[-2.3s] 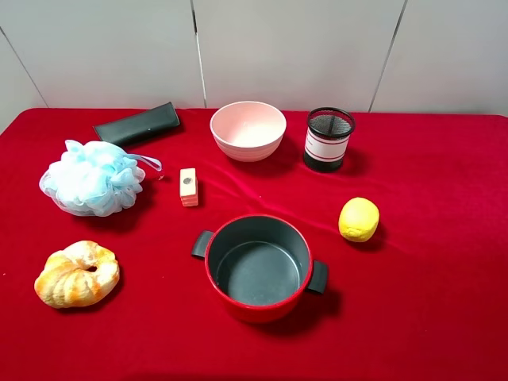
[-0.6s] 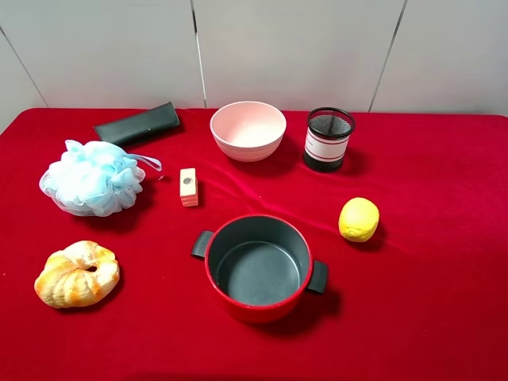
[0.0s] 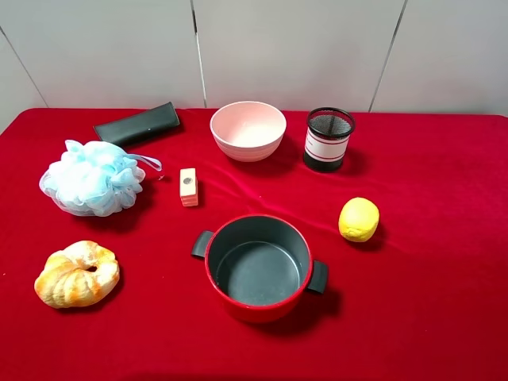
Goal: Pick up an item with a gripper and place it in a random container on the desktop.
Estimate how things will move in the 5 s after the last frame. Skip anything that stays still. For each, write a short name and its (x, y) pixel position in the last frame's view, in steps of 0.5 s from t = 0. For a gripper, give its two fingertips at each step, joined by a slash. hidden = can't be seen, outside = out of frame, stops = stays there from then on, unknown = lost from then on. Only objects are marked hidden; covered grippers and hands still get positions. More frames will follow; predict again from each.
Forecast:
yellow lemon: (359, 219) (359, 219) (359, 219) (359, 219) (359, 219) (359, 219) (359, 219) (359, 219) (358, 219) (357, 218) (359, 207)
black robot gripper: outside outside (492, 126)/(506, 146) (430, 131)/(499, 147) (378, 156)/(455, 170) (347, 187)/(413, 199) (330, 208)/(391, 221) (325, 218)/(384, 230) (330, 220)/(380, 230) (336, 220)/(375, 228) (337, 210)/(377, 218)

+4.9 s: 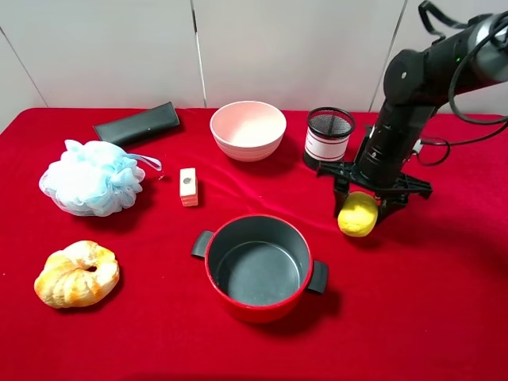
yellow lemon: (358, 214) (364, 181) (371, 146) (378, 111) (360, 94) (341, 92) (341, 97) (341, 101) (328, 127) (322, 137) (322, 137)
black robot gripper: (337, 217)/(376, 224) (340, 184)/(383, 191) (344, 149)/(390, 157) (348, 115)/(397, 122) (333, 98)/(378, 104) (318, 96)/(357, 101) (319, 101)/(356, 105) (320, 106)/(355, 108) (313, 105)/(363, 106) (314, 104)/(368, 104) (326, 96)/(384, 96)

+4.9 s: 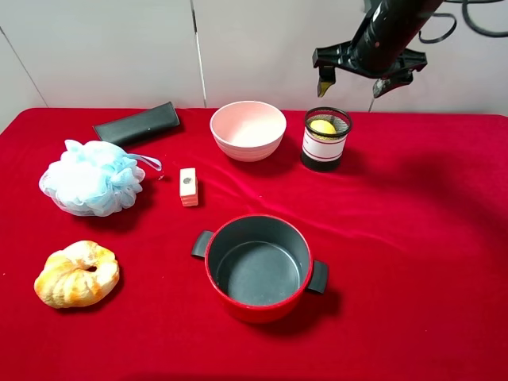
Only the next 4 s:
black robot gripper: (320, 96)/(375, 97) (347, 95)/(412, 92) (375, 110)/(448, 105) (451, 150)/(502, 149) outside outside outside outside outside

